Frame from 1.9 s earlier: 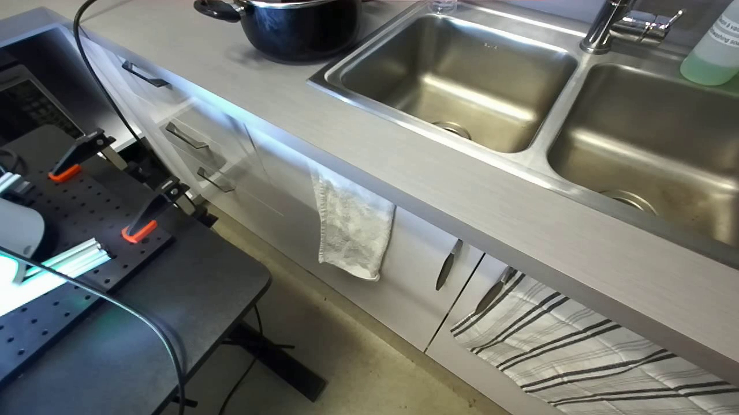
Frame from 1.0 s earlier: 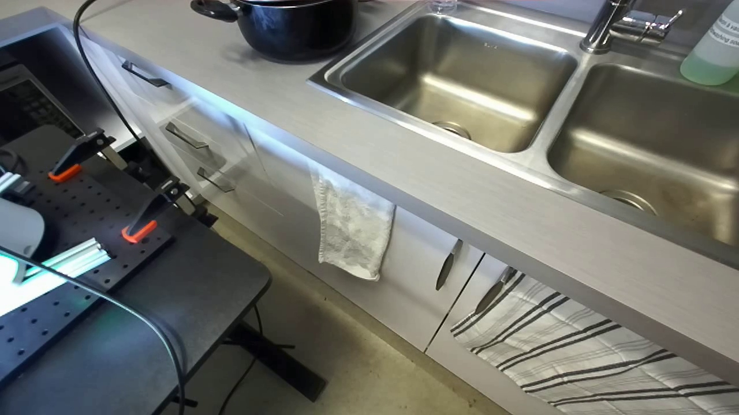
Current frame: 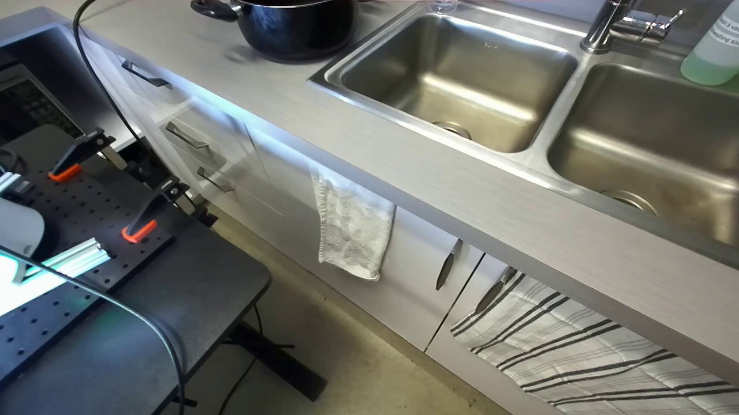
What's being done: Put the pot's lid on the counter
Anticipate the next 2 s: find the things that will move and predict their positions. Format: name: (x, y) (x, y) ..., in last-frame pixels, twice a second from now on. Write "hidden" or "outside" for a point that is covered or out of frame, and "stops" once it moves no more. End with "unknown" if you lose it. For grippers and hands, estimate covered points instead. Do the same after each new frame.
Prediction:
glass pot lid: hidden hidden (159, 5) (171, 10) (187, 18)

